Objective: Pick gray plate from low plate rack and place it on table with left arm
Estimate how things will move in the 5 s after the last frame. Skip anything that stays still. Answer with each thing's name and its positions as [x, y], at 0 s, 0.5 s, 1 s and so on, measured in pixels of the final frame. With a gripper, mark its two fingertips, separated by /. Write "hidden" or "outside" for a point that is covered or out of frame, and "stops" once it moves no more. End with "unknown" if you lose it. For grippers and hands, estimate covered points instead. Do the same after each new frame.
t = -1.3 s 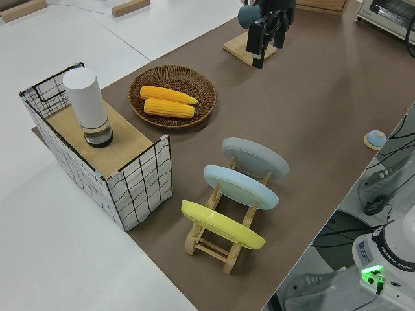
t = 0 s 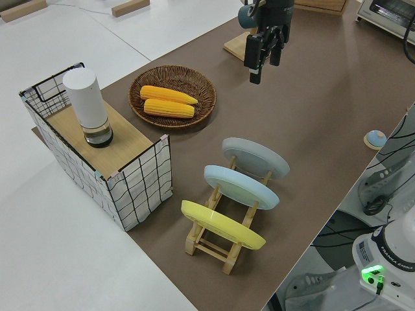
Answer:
gray plate: [255, 159] [255, 159] [255, 159] [255, 157] [255, 154] [261, 141] [268, 126] [272, 118] [271, 125] [270, 132] [270, 135]
black robot gripper: [255, 82]/[274, 64] [247, 120]/[266, 105] [245, 153]/[260, 138] [248, 159]/[258, 147] [253, 154]/[258, 148] [261, 143]/[264, 138] [269, 129]/[272, 124] [275, 122]/[278, 116] [275, 128]/[280, 120] [275, 135]/[282, 124] [276, 125]/[286, 110]

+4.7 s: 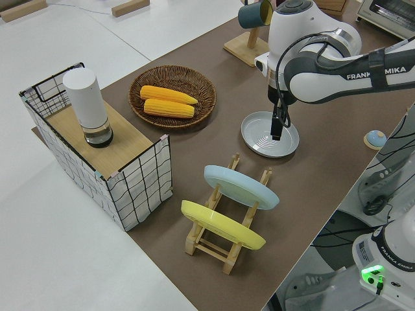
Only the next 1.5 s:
black robot gripper: [276, 139]/[283, 126] [276, 113]/[288, 97] [277, 87]/[292, 68] [278, 67]/[296, 45]

